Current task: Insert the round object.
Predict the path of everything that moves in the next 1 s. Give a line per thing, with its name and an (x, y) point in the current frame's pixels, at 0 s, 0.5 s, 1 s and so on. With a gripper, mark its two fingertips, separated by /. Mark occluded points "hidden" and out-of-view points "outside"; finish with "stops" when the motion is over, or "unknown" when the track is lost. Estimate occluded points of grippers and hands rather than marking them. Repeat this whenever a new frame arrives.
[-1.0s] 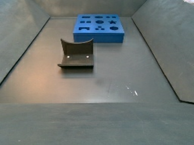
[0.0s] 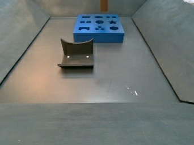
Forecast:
brown cylinder: (104, 2) (101, 10) (99, 16)
robot gripper: outside (95, 10)/(105, 10) (94, 14)/(104, 14)

